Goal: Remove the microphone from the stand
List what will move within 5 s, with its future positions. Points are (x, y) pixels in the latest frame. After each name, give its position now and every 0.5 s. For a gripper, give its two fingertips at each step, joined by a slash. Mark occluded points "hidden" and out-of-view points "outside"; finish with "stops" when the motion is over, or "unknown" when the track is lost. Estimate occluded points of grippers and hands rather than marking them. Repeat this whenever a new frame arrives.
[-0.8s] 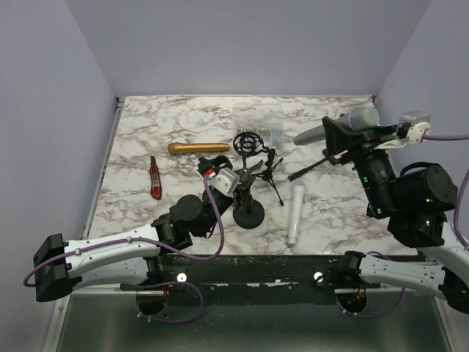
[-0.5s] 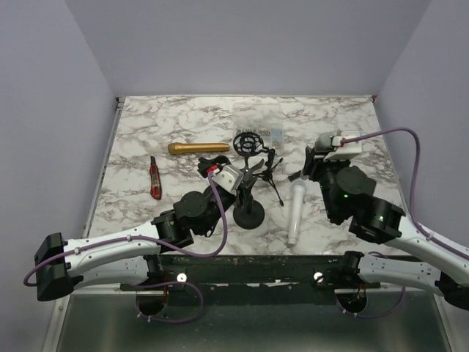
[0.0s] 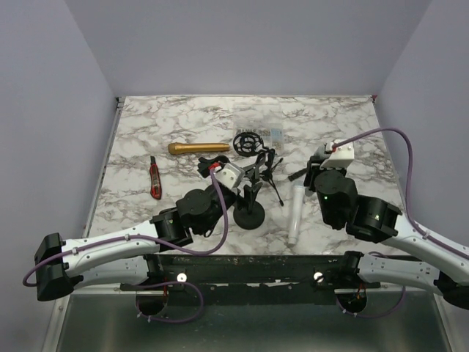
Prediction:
silver microphone: (316, 171) (318, 184) (319, 196) (317, 205) (317, 213) stops
robot's left gripper: (243, 169)/(261, 182) (231, 160)/(256, 177) (183, 139)/(216, 158) (167, 150)/(201, 169) (184, 151)/(216, 171) (182, 157)/(213, 175) (207, 148)/(236, 164) (200, 146)/(228, 165) (189, 144)/(218, 163) (180, 142)/(210, 161) (181, 142)/(211, 161)
robot's right gripper: (310, 161)/(324, 161) (318, 168)/(330, 169) (315, 187)/(326, 187) (315, 206)/(325, 208) (313, 203)/(325, 205) (310, 191)/(326, 195) (302, 168)/(323, 172) (276, 169)/(284, 170) (250, 173)/(260, 174) (249, 165)/(259, 168) (250, 169)/(258, 172)

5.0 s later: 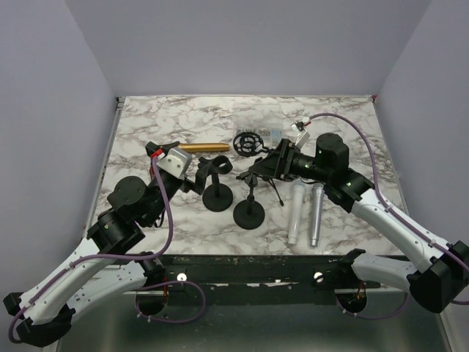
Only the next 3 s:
robot's left gripper: (181, 142)/(211, 161) (182, 142)/(212, 161) (183, 142)/(213, 161) (179, 144)/(209, 161) (147, 148)/(182, 160) (126, 151)/(163, 159) (125, 151)/(162, 158)
robot's right gripper: (250, 169)/(258, 171) (251, 181)/(259, 184) (250, 183)/(260, 186) (267, 162)/(286, 162) (338, 148)/(361, 149) (369, 149)/(393, 155) (373, 148)/(397, 156)

